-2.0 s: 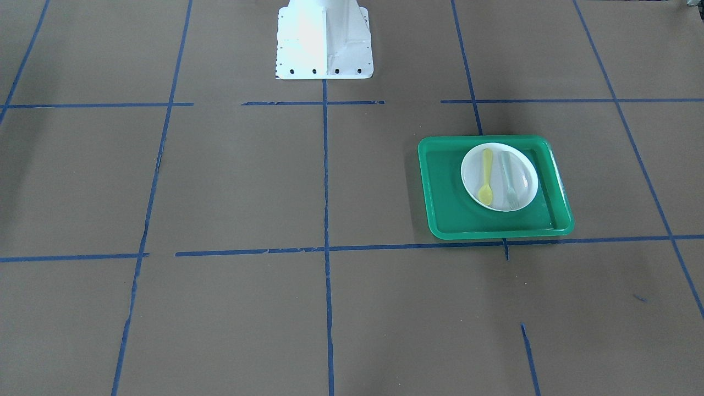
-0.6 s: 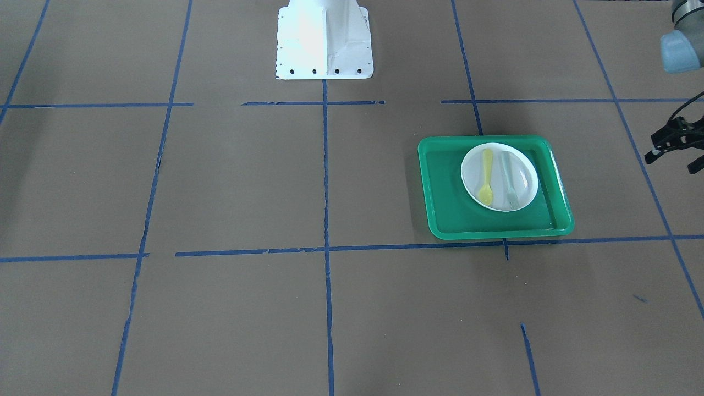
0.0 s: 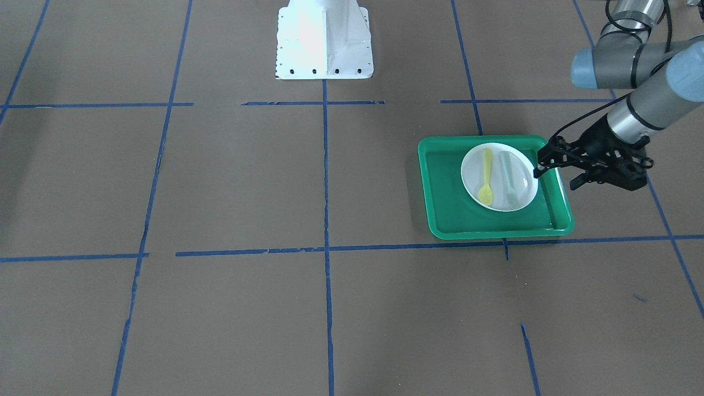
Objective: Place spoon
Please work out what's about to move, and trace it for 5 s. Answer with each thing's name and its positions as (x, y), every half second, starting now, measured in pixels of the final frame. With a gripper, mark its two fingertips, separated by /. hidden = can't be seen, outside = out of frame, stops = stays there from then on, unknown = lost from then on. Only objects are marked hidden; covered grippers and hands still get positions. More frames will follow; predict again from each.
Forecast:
yellow plastic spoon: (486, 178) (486, 178) (486, 178) (486, 178) (486, 178) (486, 178) (475, 178) (464, 177) (454, 177) (450, 181) (445, 185)
robot's left gripper: (571, 190)/(536, 178) (517, 194)/(486, 183) (497, 188)/(470, 179) (497, 189)/(472, 180) (496, 188)/(475, 182) (493, 187)/(475, 181) (487, 184)/(480, 182) (478, 176)/(472, 175) (454, 182)/(448, 182) (447, 189)/(441, 189) (446, 189)/(440, 190)

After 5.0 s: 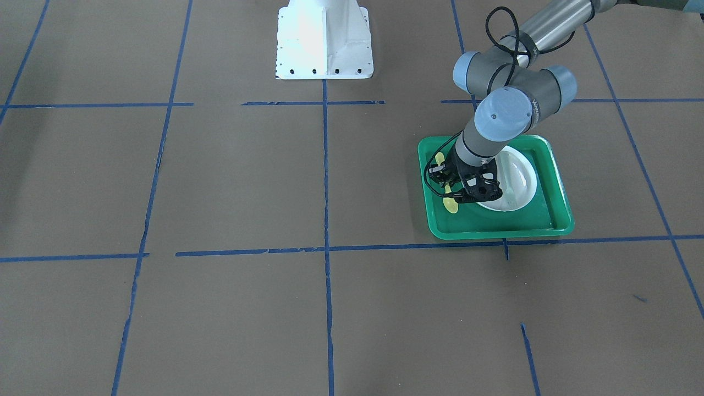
robot's left gripper: (446, 189)/(440, 190) (452, 192)/(438, 193) (499, 200)/(479, 202) (642, 192)/(617, 193) outside outside outside outside stops

